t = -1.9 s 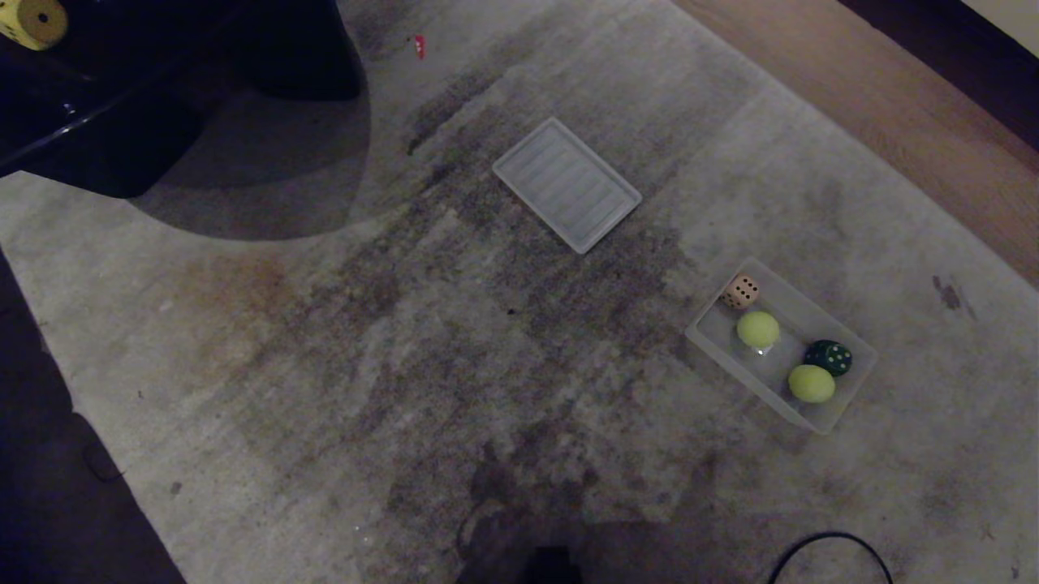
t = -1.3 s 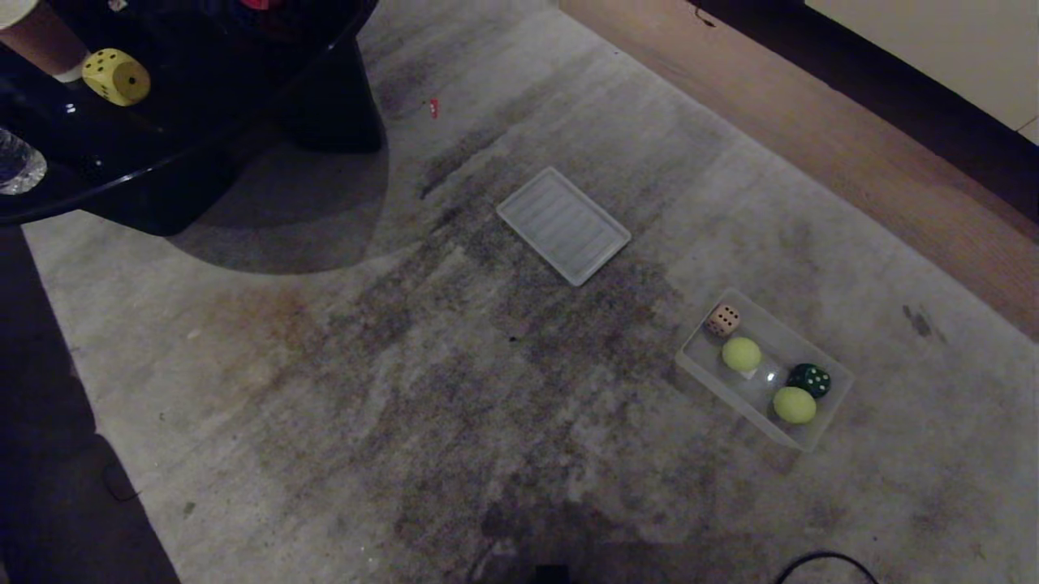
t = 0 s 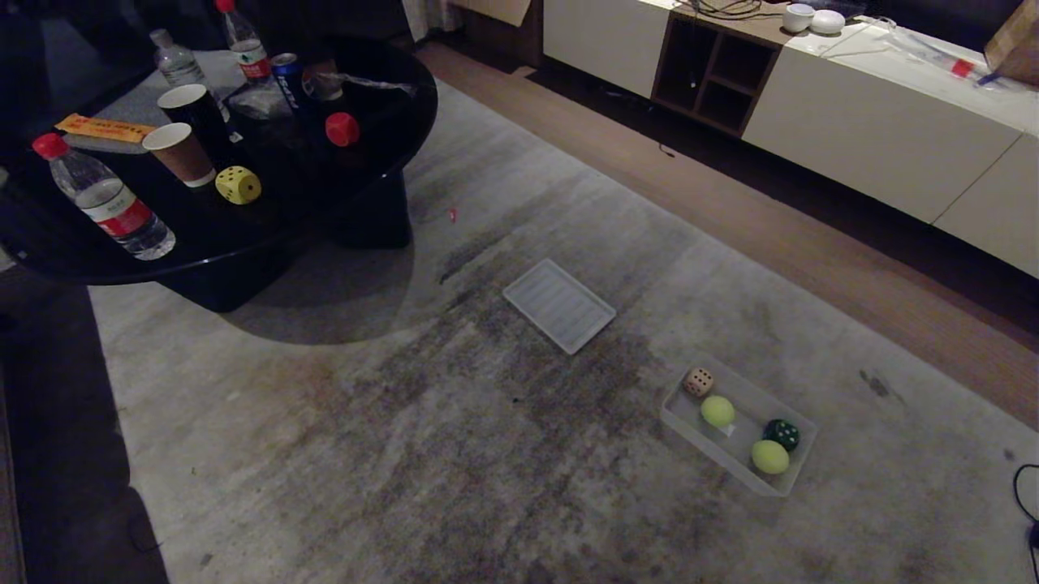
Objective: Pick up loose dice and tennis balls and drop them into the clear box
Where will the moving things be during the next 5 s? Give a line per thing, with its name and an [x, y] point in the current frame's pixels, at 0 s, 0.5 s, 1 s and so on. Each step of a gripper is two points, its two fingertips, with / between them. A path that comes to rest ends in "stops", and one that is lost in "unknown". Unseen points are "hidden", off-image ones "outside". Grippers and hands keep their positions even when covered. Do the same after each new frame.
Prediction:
red die: [341, 128] [360, 169] [375, 205] [386, 229] [396, 234] [514, 226] [621, 219] [644, 224] [654, 240] [668, 263] [682, 286]

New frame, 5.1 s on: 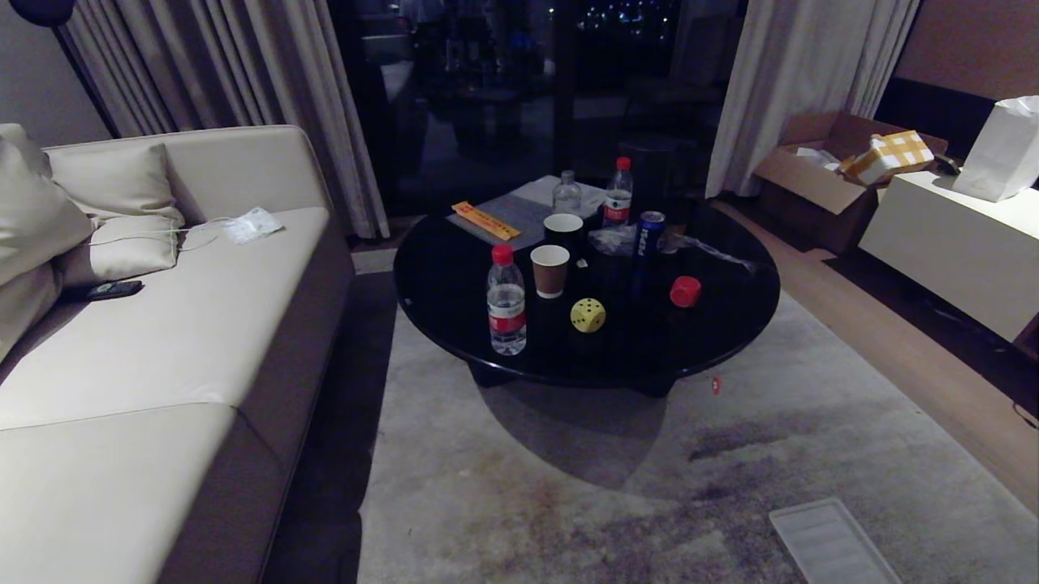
red die: [685, 292] [703, 322] [724, 358] [751, 406] [759, 416] [774, 410] [790, 402] stops
robot's right gripper: outside outside outside outside outside outside outside outside outside outside [918, 424]/[920, 424]

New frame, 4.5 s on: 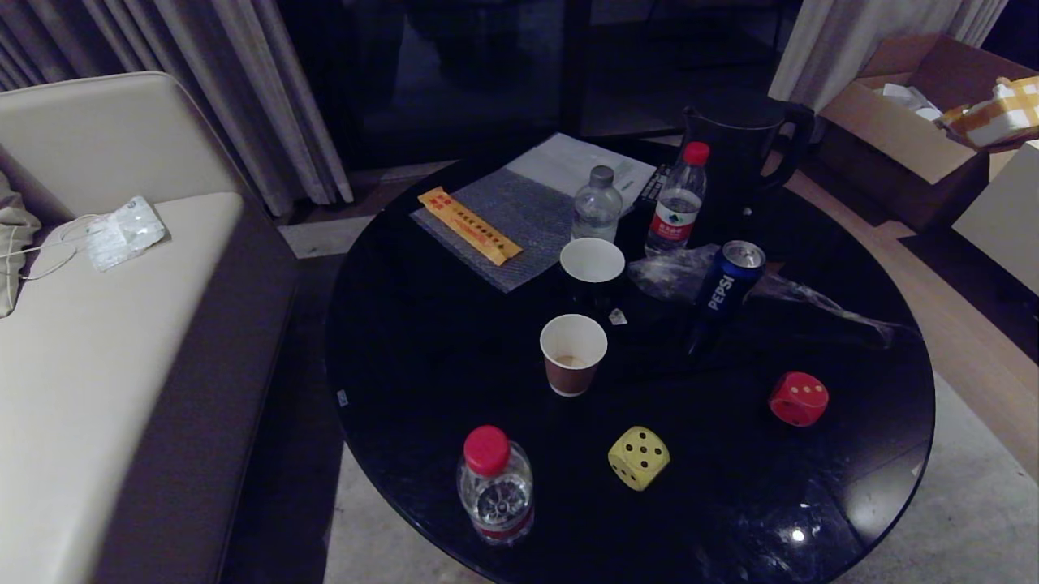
red die: [797, 399] [797, 399] [797, 399] [797, 399] [797, 399] [801, 399] [813, 395] [882, 422] [959, 456] hidden hidden
robot's right gripper: outside [910, 421]/[913, 421] [820, 402]/[870, 403] [780, 399]/[846, 400] [765, 388]/[836, 389] [778, 393]/[831, 393] [786, 392]/[824, 392] [829, 395]/[873, 394] [941, 458]/[995, 455] outside outside

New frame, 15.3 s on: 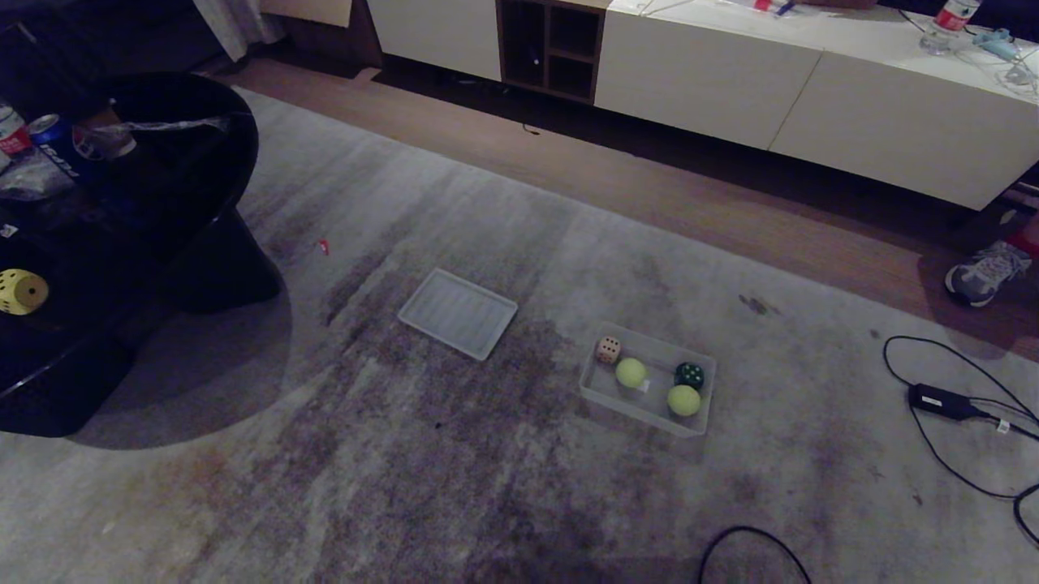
red die: hidden hidden hidden hidden hidden hidden hidden hidden hidden [1029, 453] [943, 376]
robot's right gripper: outside outside outside outside outside outside outside outside outside outside [893, 318]/[932, 333]

